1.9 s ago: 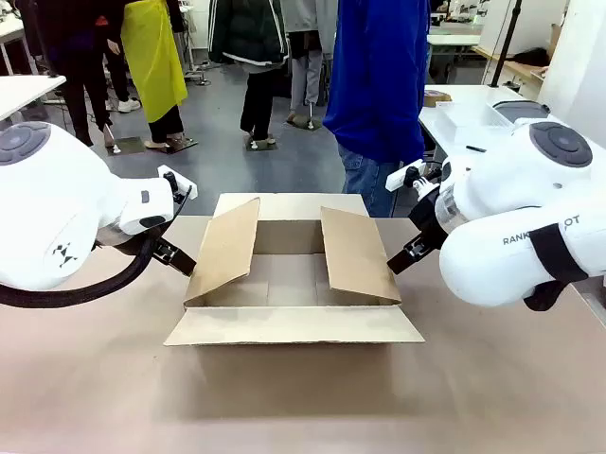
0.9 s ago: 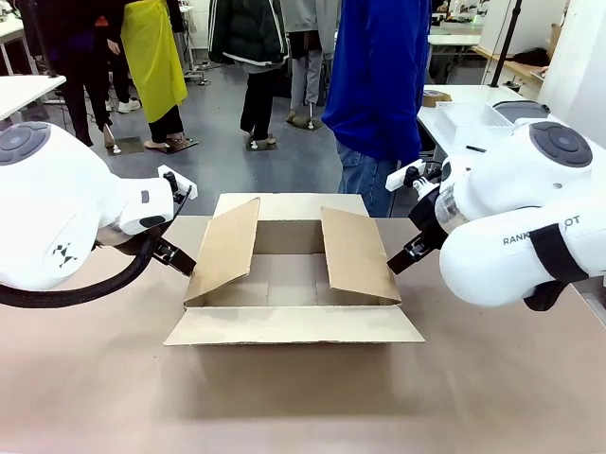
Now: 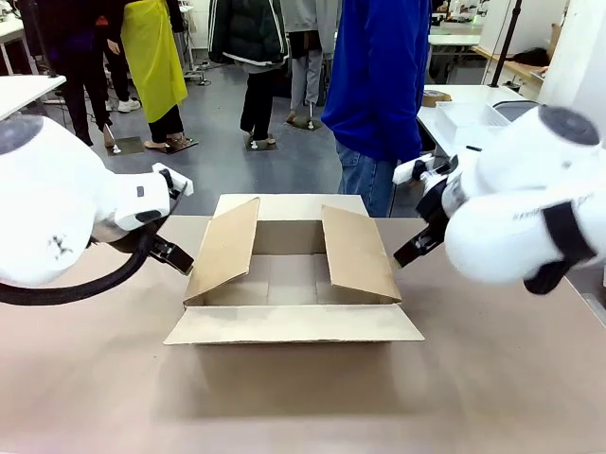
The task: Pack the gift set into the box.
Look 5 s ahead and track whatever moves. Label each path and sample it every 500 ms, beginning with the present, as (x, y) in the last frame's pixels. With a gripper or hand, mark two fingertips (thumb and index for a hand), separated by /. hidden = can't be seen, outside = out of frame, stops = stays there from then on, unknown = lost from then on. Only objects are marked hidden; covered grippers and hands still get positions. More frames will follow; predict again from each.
grey zippered pencil case: (521, 113) (521, 113) (521, 113) (521, 113) (521, 113) (511, 111) (488, 108) (483, 117) stops
hand on the left: outside (423, 180)/(414, 186) (424, 180)/(414, 187) (421, 181)/(412, 189) (412, 183)/(405, 190) (406, 184)/(401, 191) outside outside outside outside (386, 188)/(381, 194)
hand on the right: outside outside (443, 89)/(452, 90) (488, 87)/(498, 91) (516, 94)/(530, 93) (519, 98)/(536, 95) (487, 100)/(504, 98) (477, 109)/(493, 107) (489, 109)/(503, 107) (517, 94)/(530, 91) (535, 80)/(548, 76)
robot's left gripper: (186, 271)/(153, 252) (101, 215)/(74, 222) outside outside (25, 163)/(31, 197) (104, 177)/(96, 201) (151, 183)/(128, 201) (180, 189)/(148, 202) (199, 187)/(162, 195) (246, 208)/(200, 197) (279, 219)/(231, 210)
robot's right gripper: (431, 243)/(399, 261) (522, 187)/(494, 172) outside outside (534, 211)/(511, 185) (455, 232)/(426, 219) (389, 247)/(346, 241) (384, 251)/(339, 247) (379, 230)/(334, 224) (380, 234)/(335, 229) (380, 234)/(335, 229)

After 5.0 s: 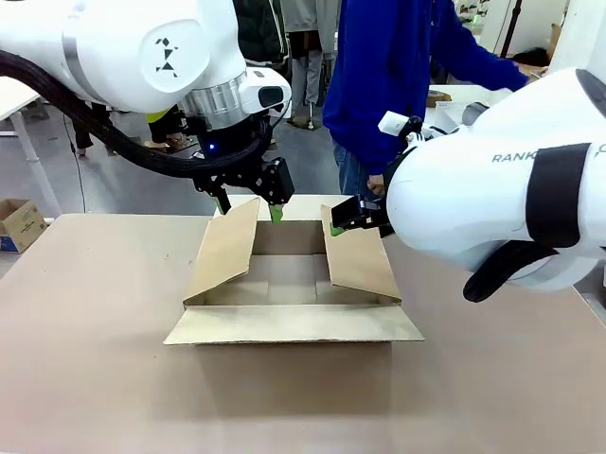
white digital clock: hidden (461, 104) (451, 115) (451, 115) (452, 116) (452, 116) (452, 116) (452, 116) (452, 116) hidden hidden
hand on the right: (535, 80)/(548, 76) (466, 99)/(486, 93) (450, 110)/(465, 112) (458, 103)/(470, 111) (483, 115)/(498, 113) outside (496, 101)/(511, 96) (471, 125)/(483, 122) (507, 102)/(519, 98) (535, 130)/(549, 127) outside
robot's left gripper: (279, 219)/(231, 210) (276, 237)/(222, 234) (278, 247)/(228, 243) (264, 252)/(215, 244) (245, 242)/(196, 233) (217, 225)/(166, 221) (198, 225)/(147, 230) (174, 238)/(126, 254) (173, 246)/(128, 265) stops
robot's right gripper: (380, 234)/(335, 229) (380, 234)/(335, 229) (380, 235)/(335, 229) (380, 235)/(335, 229) (380, 235)/(335, 229) (380, 235)/(335, 229) (380, 235)/(335, 229) (380, 235)/(335, 229) (380, 234)/(335, 229) (376, 230)/(329, 236) (355, 212)/(308, 231)

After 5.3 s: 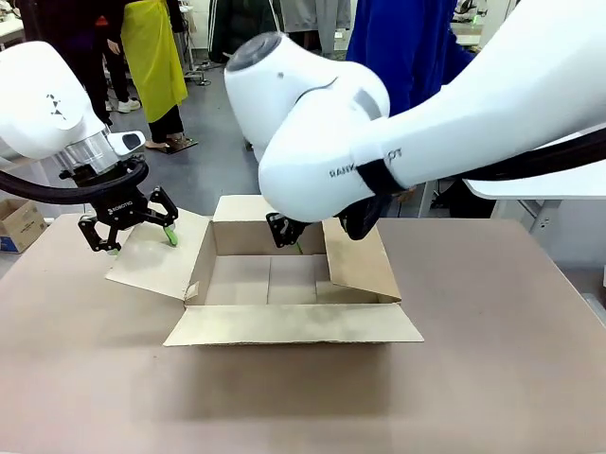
white plastic basket: hidden hidden hidden hidden hidden (468, 104) (443, 106) (418, 108) (407, 123) (371, 131) (331, 137)
grey zippered pencil case: hidden hidden hidden hidden hidden (478, 98) (457, 101) (436, 103) (425, 119) (385, 131) (339, 142)
white digital clock: hidden hidden hidden hidden hidden (456, 94) (435, 95) (414, 96) (422, 109) (393, 118) (356, 126)
hand on the left: outside outside outside outside outside (456, 92)/(470, 107) (419, 86)/(428, 105) (382, 79)/(386, 103) (366, 91)/(368, 118) (328, 97)/(320, 123) (282, 102)/(262, 124)
hand on the right: outside outside outside outside outside (429, 82)/(448, 83) (425, 83)/(446, 86) (421, 83)/(443, 89) (433, 97)/(450, 101) (416, 109)/(425, 117) (391, 117)/(399, 129)
robot's right gripper: (345, 229)/(301, 248) (359, 231)/(318, 251) (387, 204)/(343, 221) (430, 211)/(381, 215) (452, 237)/(406, 225) stops

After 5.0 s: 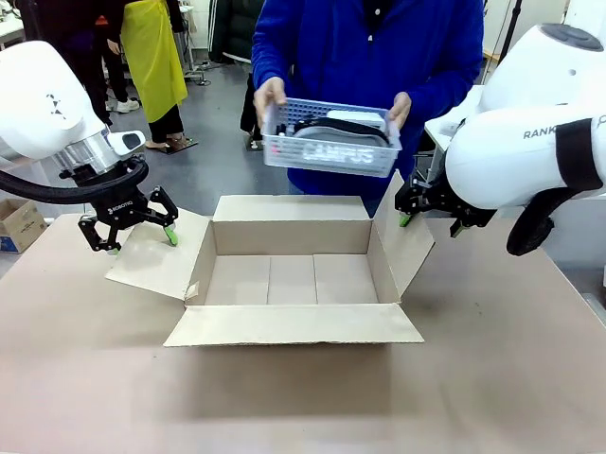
white plastic basket: (331, 137) (288, 189) (286, 255) (288, 271) stops
grey zippered pencil case: (339, 142) (298, 199) (298, 270) (300, 288) stops
white digital clock: (356, 126) (319, 170) (319, 237) (320, 258) stops
black pen: (277, 138) (229, 192) (225, 258) (229, 282) (229, 282) (229, 282) (229, 282) (229, 282) (229, 282) (229, 282) hidden
white marker with black cap: (282, 138) (237, 191) (232, 257) (237, 281) (237, 281) (237, 281) (237, 281) (237, 281) (237, 281) (237, 281) hidden
hand on the left: (282, 102)/(262, 124) (223, 154)/(209, 168) (220, 216)/(206, 233) (238, 222)/(223, 242) outside outside outside outside outside (203, 192)/(213, 227) (204, 218)/(226, 251)
hand on the right: (391, 117)/(399, 129) (358, 165)/(368, 179) (358, 232)/(371, 245) (347, 225)/(356, 242) (344, 189)/(347, 205) (366, 208)/(372, 216) (368, 210)/(377, 219) (364, 208)/(370, 220) (354, 201)/(355, 225) (352, 200)/(346, 231) (370, 199)/(357, 229)
robot's left gripper: (173, 244)/(128, 262) (173, 244)/(128, 262) (173, 244)/(128, 262) (173, 244)/(128, 262) (173, 244)/(127, 262) (78, 224)/(65, 262) (67, 226)/(62, 266) stops
robot's right gripper: (450, 234)/(404, 223) (450, 234)/(404, 223) (450, 234)/(404, 223) (450, 234)/(404, 223) (450, 234)/(404, 221) (534, 223)/(513, 173) (546, 233)/(530, 180) stops

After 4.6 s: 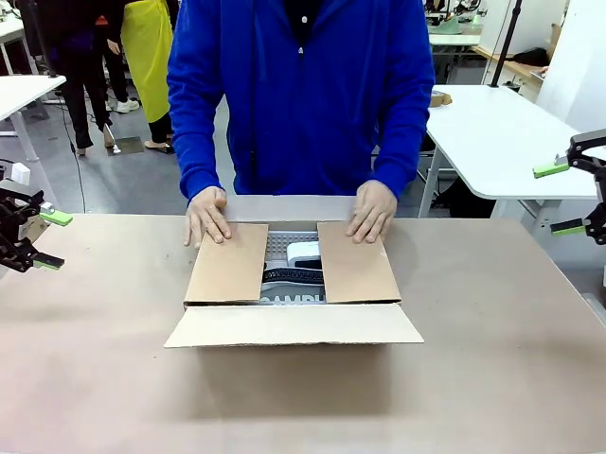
brown cardboard box: (294, 276) (294, 272) (294, 278) (292, 281) (297, 286) stops
hand on the left: (223, 202)/(229, 236) (199, 221)/(225, 254) (213, 246)/(221, 277) (231, 265)/(220, 301) (256, 245)/(226, 277) (273, 220)/(230, 241) (272, 219)/(230, 240) stops
hand on the right: (358, 205)/(348, 235) (373, 198)/(359, 228) (339, 214)/(342, 227) (306, 223)/(320, 227) (322, 240)/(340, 252) (348, 256)/(371, 276) (344, 245)/(367, 268) (337, 223)/(362, 246) (336, 219)/(361, 242) stops
robot's left gripper: (66, 225)/(59, 265) (66, 225)/(59, 265) (66, 225)/(59, 265) (66, 225)/(59, 265) (66, 225)/(59, 265) (66, 225)/(59, 265) (69, 225)/(62, 263) (230, 201)/(218, 209) (243, 192)/(232, 193) (231, 209)/(247, 186) (211, 235)/(231, 209)
robot's right gripper: (549, 229)/(532, 176) (549, 229)/(532, 176) (549, 229)/(532, 176) (549, 229)/(532, 176) (549, 229)/(532, 176) (549, 229)/(532, 176) (544, 228)/(526, 176) (370, 211)/(340, 195) (356, 211)/(331, 205) (343, 214)/(350, 234) (347, 215)/(356, 241)

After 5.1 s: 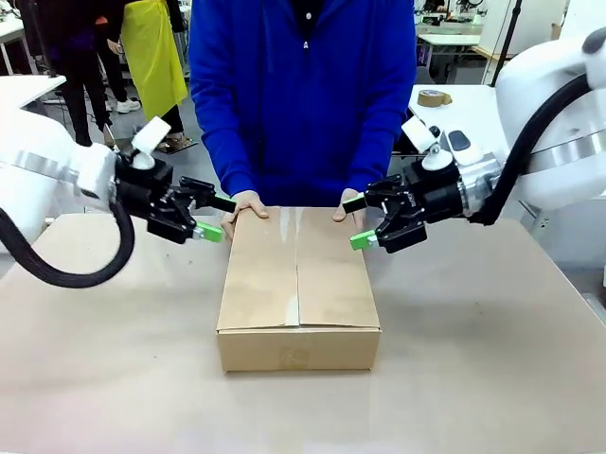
brown tape roll: (432, 98) (432, 98) (432, 98) (432, 98) (432, 98) (432, 98) (432, 98) (432, 98) (435, 95) (431, 83) (392, 95)
hand on the left: (268, 217)/(231, 240) (267, 217)/(231, 239) (267, 217)/(231, 238) (267, 217)/(231, 238) (267, 217)/(231, 238) (267, 217)/(231, 238) (306, 202)/(293, 211) (327, 205)/(319, 213) (352, 183)/(343, 192) (380, 127)/(378, 139) (374, 91)/(384, 108)
hand on the right: (336, 219)/(361, 238) (336, 219)/(361, 238) (336, 219)/(361, 238) (336, 219)/(361, 238) (336, 219)/(361, 238) (336, 219)/(361, 238) (347, 200)/(340, 212) (393, 148)/(395, 152) (422, 106)/(430, 103) (418, 86)/(427, 75) (394, 87)/(413, 103)
robot's left gripper: (221, 237)/(236, 208) (248, 275)/(261, 241) (253, 271)/(265, 240) (259, 275)/(268, 244) stops
robot's right gripper: (345, 212)/(352, 242) (323, 235)/(328, 267) (314, 245)/(319, 274) (325, 242)/(331, 270) (329, 245)/(335, 273) stops

